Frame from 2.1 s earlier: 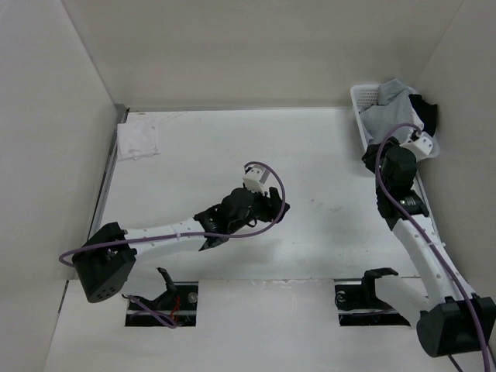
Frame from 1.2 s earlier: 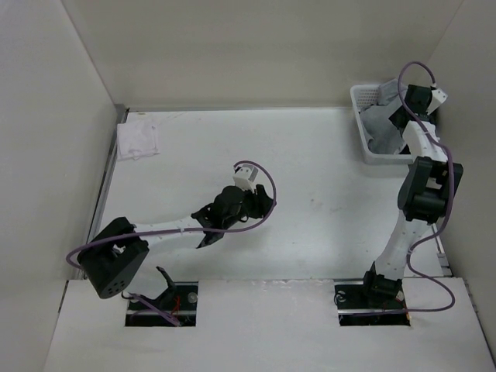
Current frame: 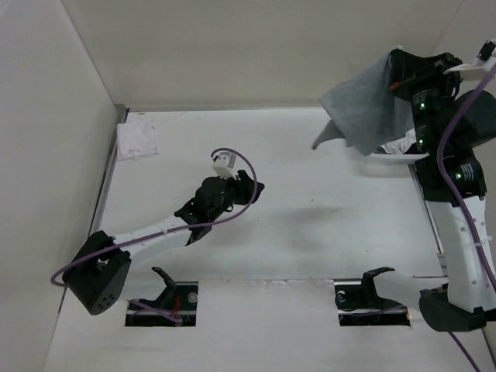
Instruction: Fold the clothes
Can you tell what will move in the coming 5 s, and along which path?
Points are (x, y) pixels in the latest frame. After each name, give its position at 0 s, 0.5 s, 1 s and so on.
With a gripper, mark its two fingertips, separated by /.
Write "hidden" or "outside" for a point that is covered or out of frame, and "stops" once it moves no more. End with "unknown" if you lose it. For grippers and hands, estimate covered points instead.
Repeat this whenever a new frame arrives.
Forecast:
grey tank top: (367, 107) (284, 189) (265, 207) (265, 204) (264, 196) (264, 188) (257, 185) (241, 193) (243, 171) (243, 166) (243, 166)
robot's left gripper: (252, 183)/(263, 184) (202, 184)/(212, 179) (226, 213)/(236, 211) (221, 194)/(231, 190) (226, 183)/(229, 182) (221, 146)/(223, 145) (206, 132)/(208, 131) (195, 140)/(196, 139) (215, 126)/(217, 125) (212, 157)/(222, 152) (157, 183)/(162, 176)
robot's right gripper: (397, 49)/(397, 49) (297, 187)/(307, 191) (300, 217)/(306, 219) (286, 255)/(297, 254) (283, 252)/(283, 252) (305, 198)/(305, 198) (315, 177)/(315, 177) (307, 202)/(307, 202) (306, 143)/(306, 143) (298, 167)/(298, 167) (280, 220)/(284, 220)

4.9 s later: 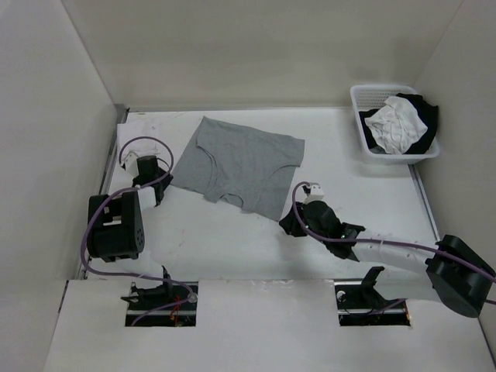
grey tank top: (243, 166) (243, 166) (243, 166) (242, 170) (241, 172) (241, 173) (248, 179) (257, 192) (256, 194) (278, 184) (250, 109)
robot's left gripper: (161, 183)/(167, 176) (165, 179)/(169, 174) (167, 182)/(169, 180) (180, 184)/(181, 183) (184, 193)/(185, 192) (187, 190)/(188, 189) (195, 175)/(196, 174) (127, 115)/(128, 114) (136, 135)/(138, 134) (185, 117)/(187, 116) (137, 17)/(138, 15)
robot's right gripper: (280, 222)/(283, 222) (277, 222)/(282, 221) (276, 221)/(284, 221) (281, 222)/(290, 224) (284, 215)/(291, 217) (292, 211)/(296, 213) (309, 188)/(309, 188) (402, 136)/(402, 136) (365, 153)/(365, 153) (332, 91)/(332, 91) outside

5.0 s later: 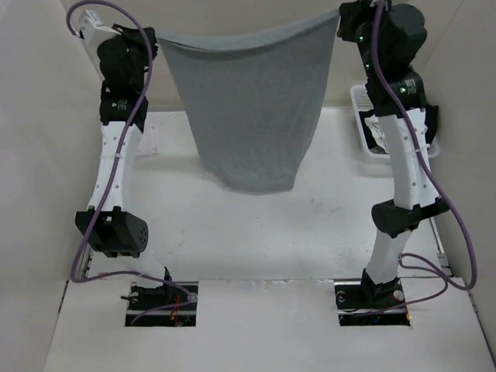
grey tank top: (250, 107) (253, 90) (271, 119) (255, 145) (245, 120) (253, 63) (246, 149) (240, 186) (235, 193) (234, 176) (235, 170)
robot's left gripper: (150, 30)/(152, 28) (145, 32)/(146, 31) (126, 37)/(128, 36) (129, 24)/(131, 23) (151, 21)/(153, 20) (135, 30)/(137, 28) (155, 161)/(157, 160) (158, 209)/(160, 207) (152, 174)/(153, 172) (164, 129)/(166, 126) (185, 170)/(190, 165)
robot's right gripper: (344, 3)/(344, 3) (359, 43)/(359, 43) (426, 66)/(426, 66) (374, 18)/(374, 18) (330, 13)/(330, 13) (377, 42)/(377, 42) (334, 191)/(334, 191) (307, 250)/(307, 250) (309, 150)/(309, 150) (297, 118)/(299, 119) (298, 159)/(298, 159)

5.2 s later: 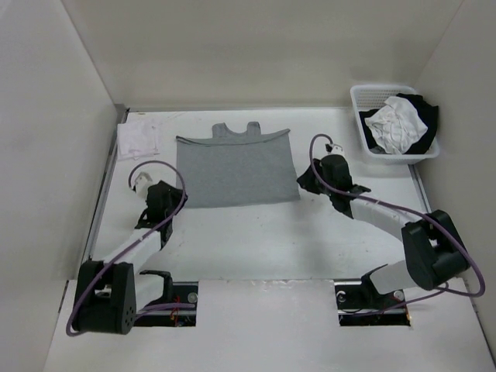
grey tank top: (236, 167) (236, 167) (236, 167) (237, 181) (240, 202) (242, 212) (246, 202) (249, 191) (250, 193) (250, 201) (250, 202)
robot's left gripper: (177, 196)/(183, 190) (174, 209)/(177, 203) (177, 206)/(178, 204) (175, 200)/(175, 198) (156, 160)/(157, 159) (157, 167)/(158, 166) (187, 160)/(189, 158) (187, 154)/(188, 152) (177, 188)/(178, 187) (176, 211)/(179, 206) (229, 210)/(235, 207)
robot's right gripper: (299, 178)/(302, 179) (301, 193)/(310, 197) (295, 194)/(303, 198) (296, 197)/(296, 197) (322, 183)/(322, 183) (326, 173)/(326, 173) (309, 148)/(309, 148) (317, 161)/(317, 161) (322, 195)/(322, 195) (318, 209)/(326, 214) (307, 200)/(316, 205)

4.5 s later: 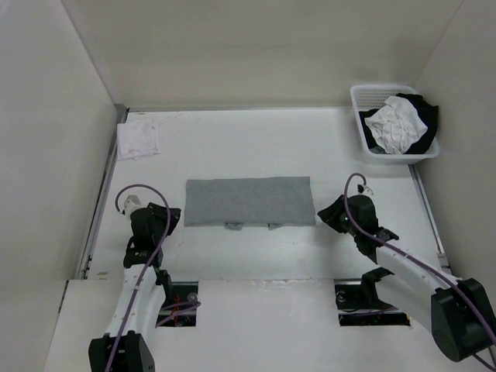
grey tank top: (250, 202) (250, 202) (244, 202) (251, 203) (262, 205) (255, 204) (245, 203) stops
robot's left gripper: (175, 214)/(178, 209) (226, 207)/(231, 204) (204, 208)/(208, 204) (225, 200)/(231, 198) (246, 209)/(252, 208) (223, 194)/(228, 192) (191, 191)/(196, 187) (227, 197)/(233, 194) (217, 206)/(223, 203) (206, 188)/(214, 183) (172, 202)/(186, 192)
robot's right gripper: (319, 212)/(324, 216) (307, 201)/(316, 206) (302, 203)/(312, 208) (298, 208)/(300, 209) (322, 201)/(322, 201) (278, 184)/(278, 184) (218, 196)/(231, 195) (250, 184)/(250, 184) (261, 190)/(261, 190) (258, 176)/(264, 178) (276, 174)/(291, 175)

